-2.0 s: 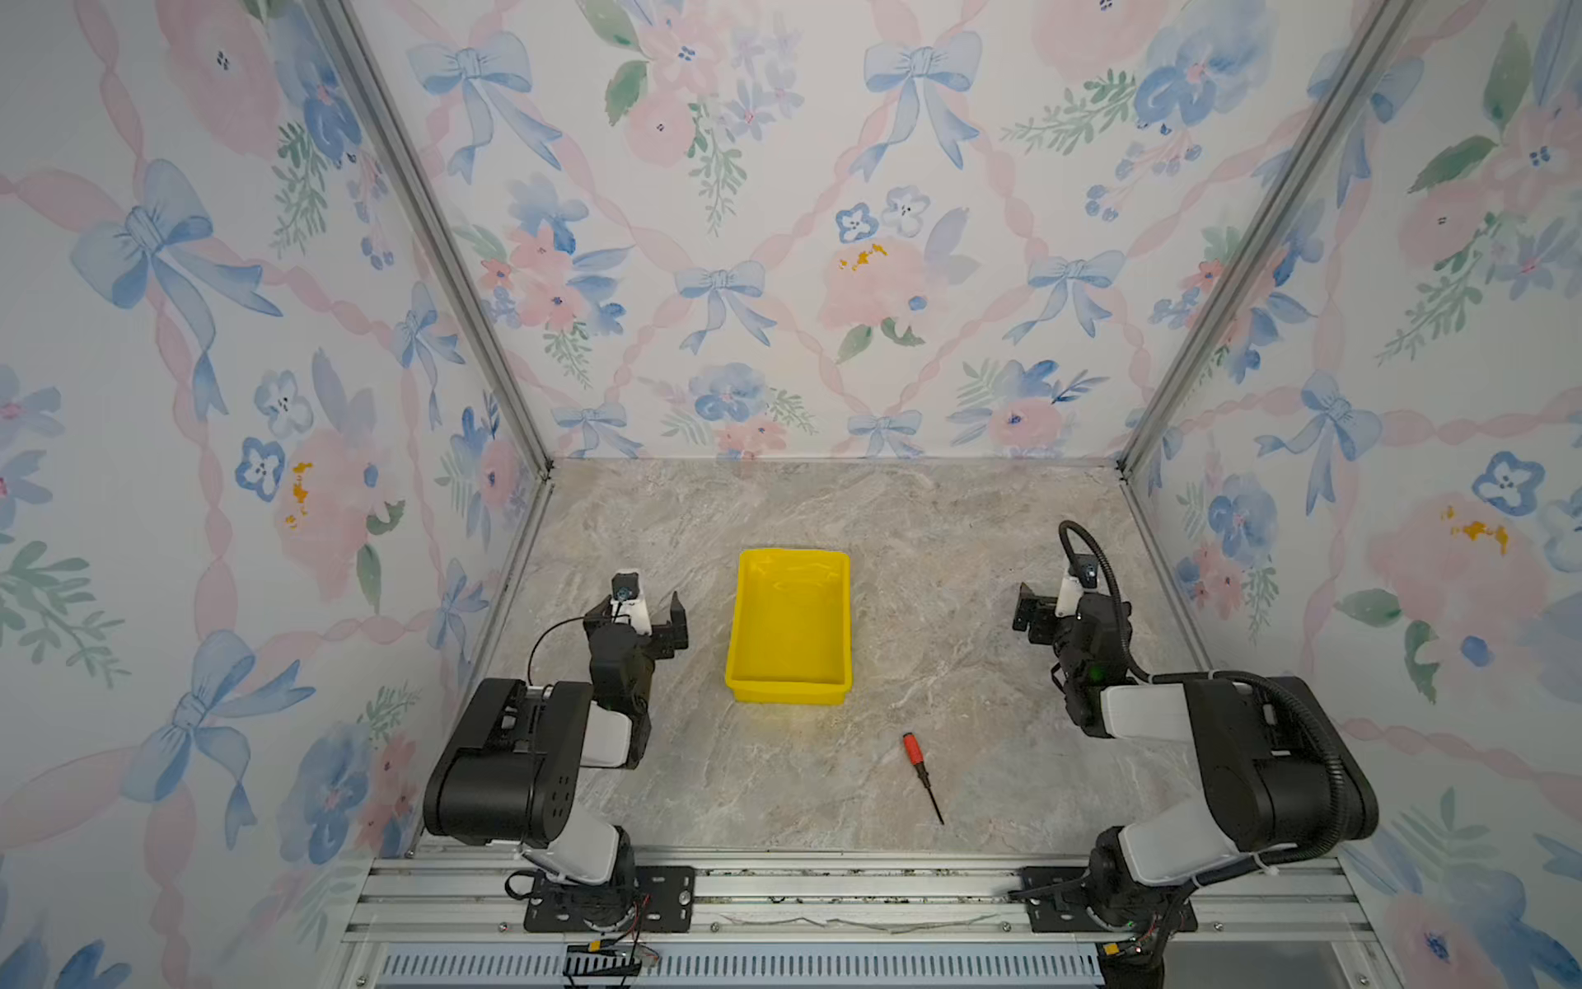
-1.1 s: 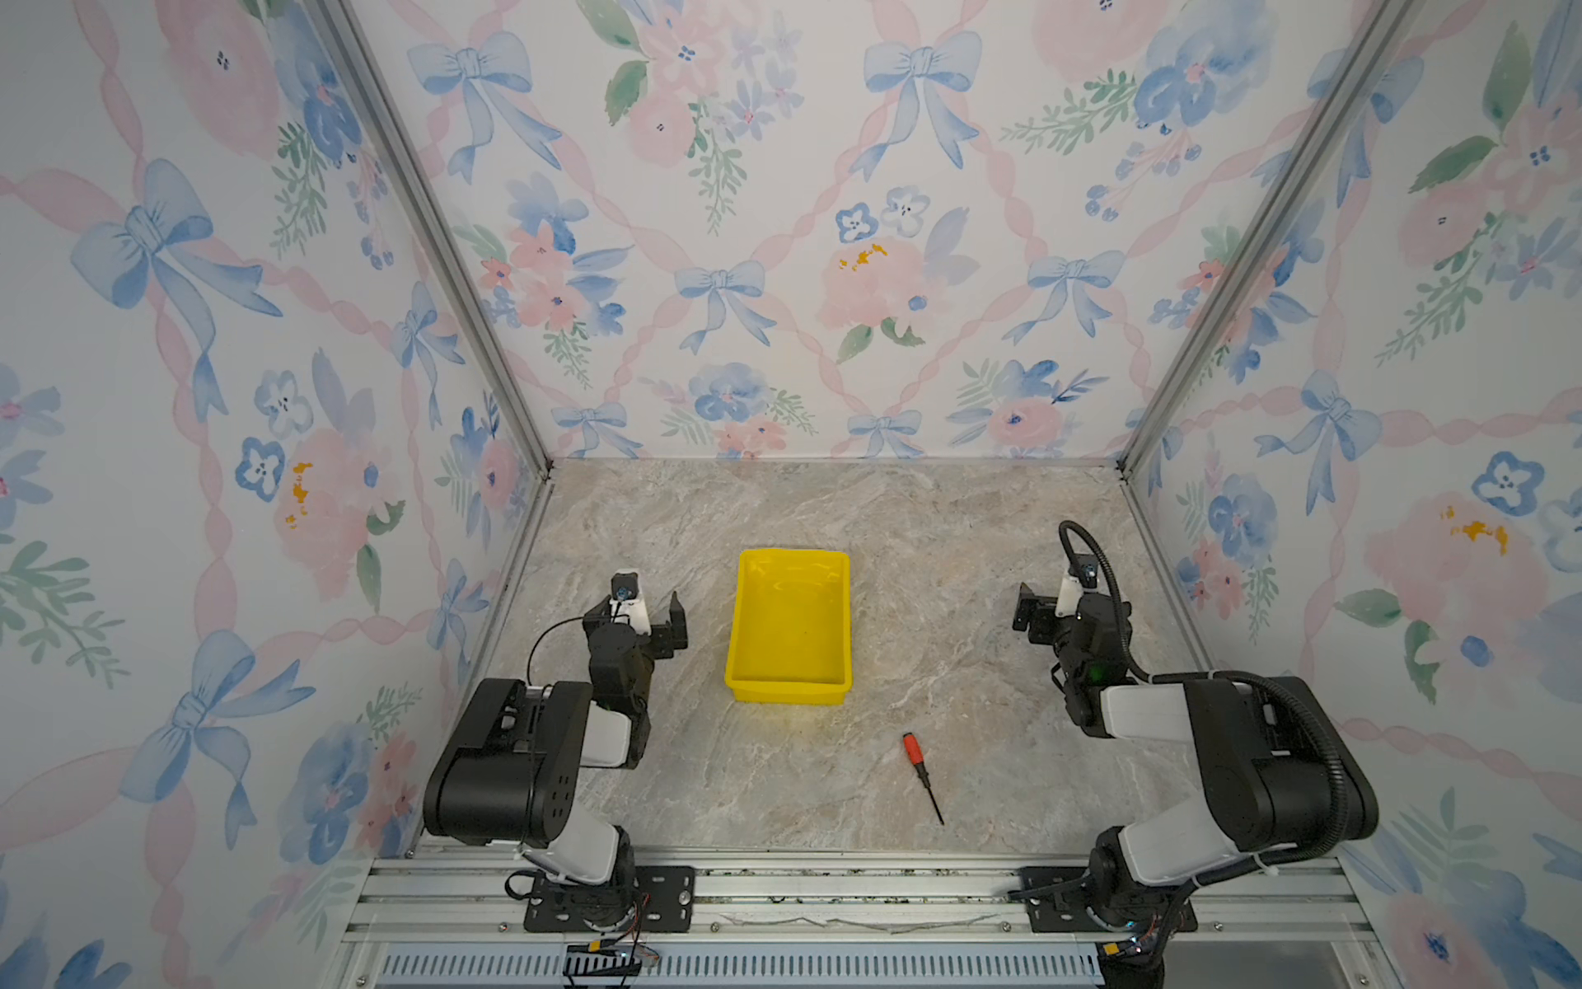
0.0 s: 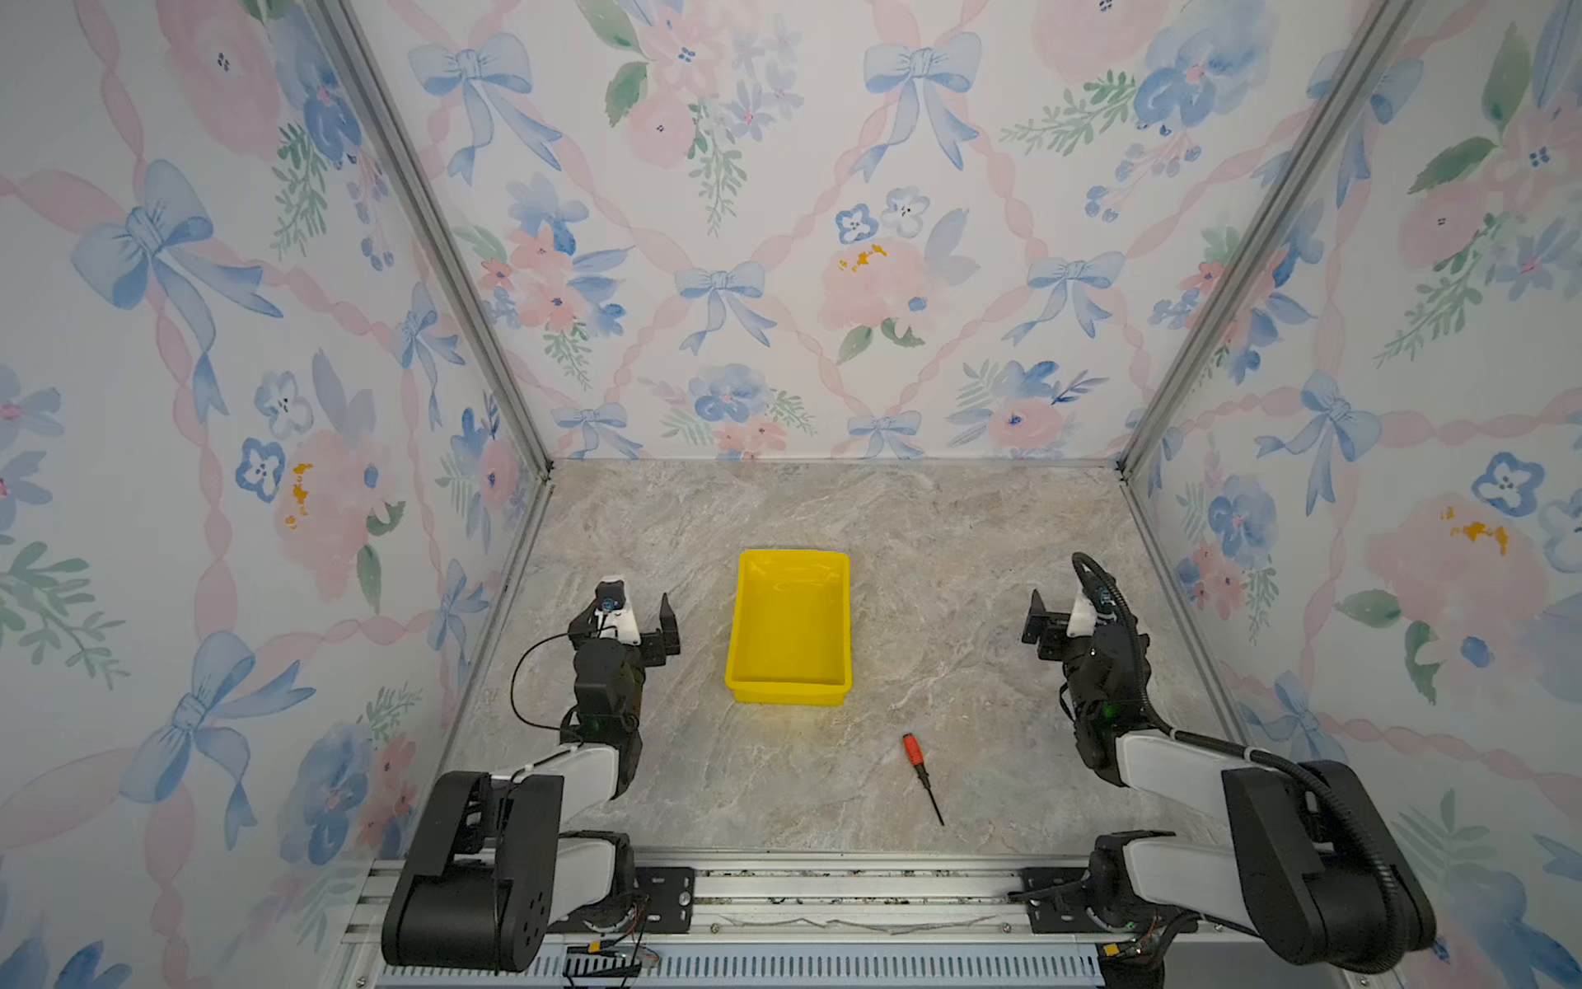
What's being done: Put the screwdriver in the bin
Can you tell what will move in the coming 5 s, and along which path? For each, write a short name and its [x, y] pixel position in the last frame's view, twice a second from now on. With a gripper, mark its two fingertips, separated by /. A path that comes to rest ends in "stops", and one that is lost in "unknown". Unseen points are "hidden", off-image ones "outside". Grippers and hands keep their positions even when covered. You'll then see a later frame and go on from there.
orange-handled screwdriver: [920, 771] [920, 771] [920, 771] [920, 771] [920, 771] [920, 771] [920, 771] [920, 771] [920, 771] [908, 744] [879, 677]
left gripper: [596, 598]/[665, 593] [593, 611]/[663, 606] [586, 581]/[660, 576] [627, 598]/[686, 600] [682, 627]/[720, 629] [711, 641]/[735, 641] stops
right gripper: [1036, 588]/[1102, 588] [1041, 606]/[1110, 606] [1073, 576]/[1144, 581] [1025, 615]/[1081, 616] [991, 657]/[1024, 663] [950, 701]/[962, 726] [904, 730]/[914, 757] [893, 746]/[923, 752] [898, 754]/[927, 747] [894, 726]/[912, 722] [869, 655]/[886, 655]

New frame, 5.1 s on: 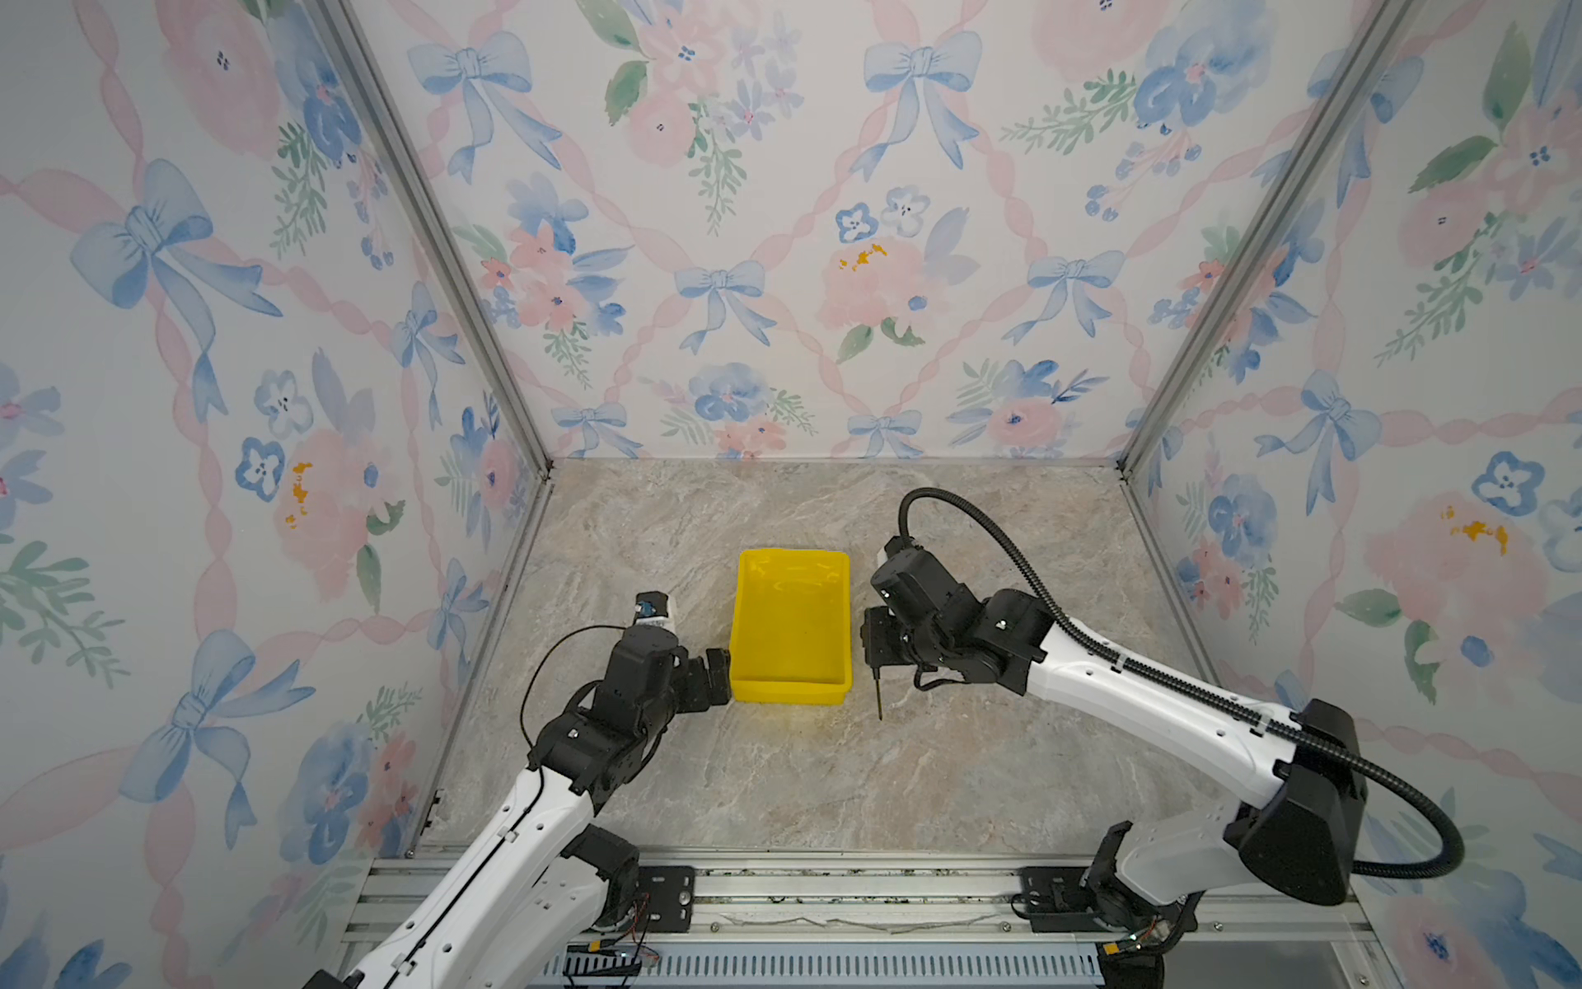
orange-handled screwdriver: [875, 668] [816, 627] [788, 622] [775, 631] stops
left gripper: [707, 650]/[729, 650] [708, 653]/[732, 653] [708, 656]/[733, 654] [706, 658]/[731, 653] [702, 658]/[727, 651] [697, 658]/[724, 648] [693, 657]/[720, 647] [674, 656]/[709, 644] [610, 662]/[689, 650] [615, 653]/[694, 653] [620, 644]/[688, 641]
right gripper: [865, 645]/[882, 645] [807, 606]/[824, 606] [781, 602]/[798, 603] [767, 611]/[785, 614] [763, 613]/[780, 616] [761, 613]/[780, 616] [758, 611]/[786, 615] [779, 596]/[800, 610] [874, 596]/[889, 627] [1046, 631]/[1103, 640] [1039, 663]/[1101, 663]

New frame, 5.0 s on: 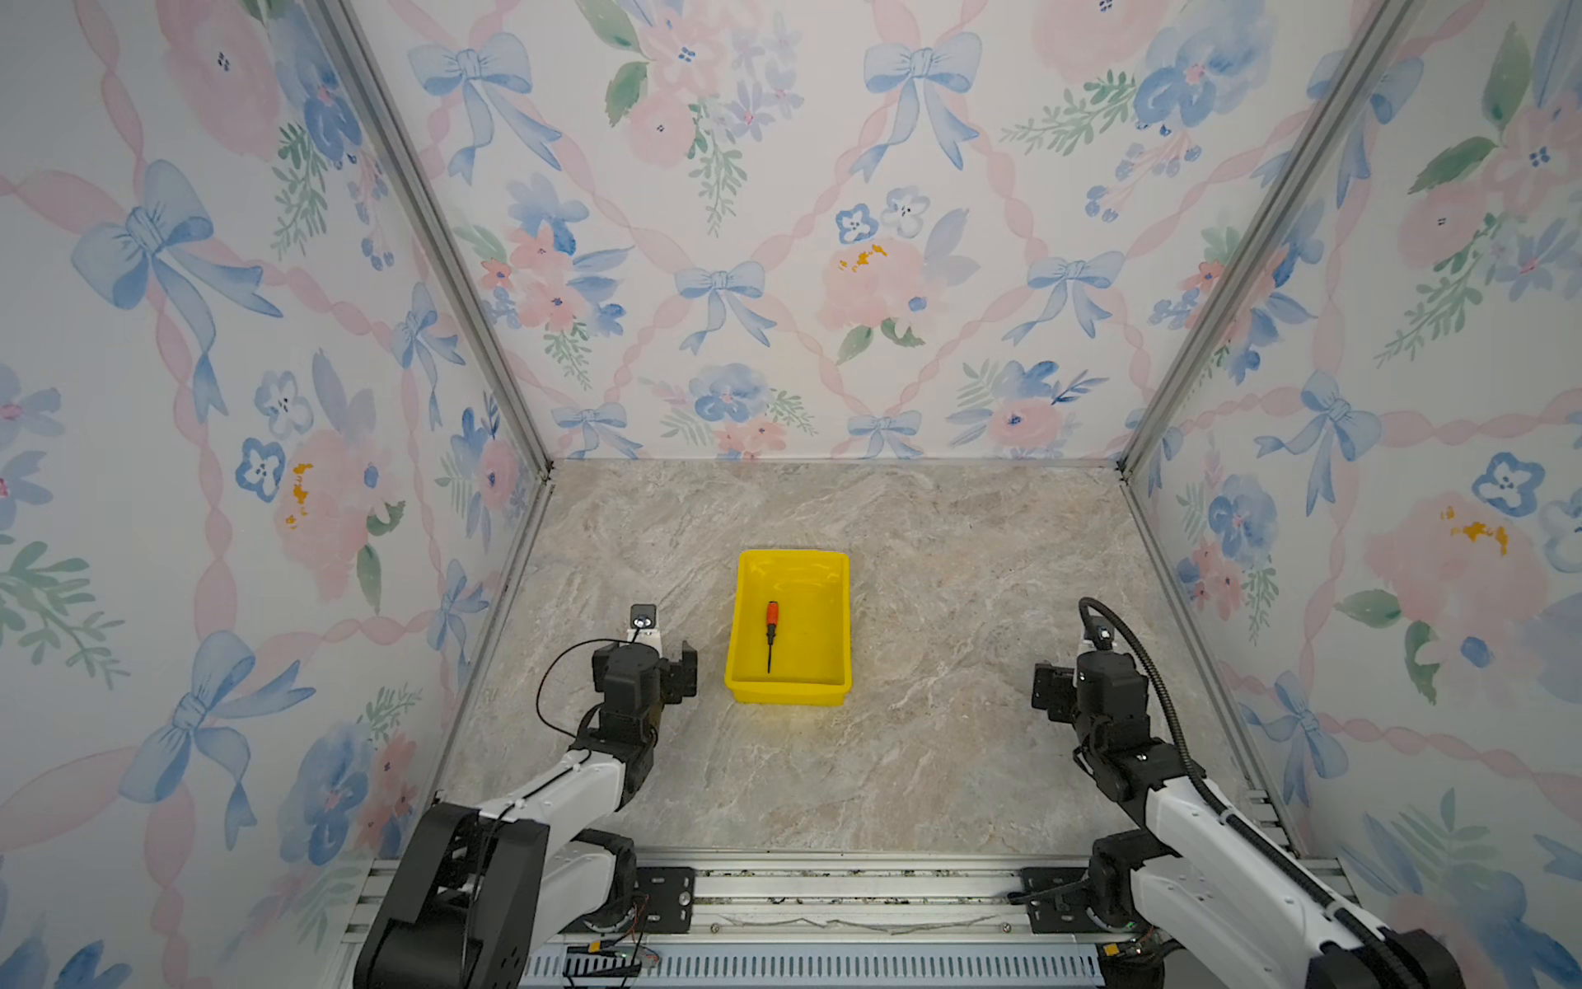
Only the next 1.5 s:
left gripper: [620, 643]/[687, 640] [627, 603]/[692, 601] [610, 598]/[677, 596] [608, 596]/[675, 591]
right gripper: [1038, 665]/[1100, 665] [1029, 623]/[1092, 623] [1021, 598]/[1085, 598] [1021, 587]/[1087, 587]

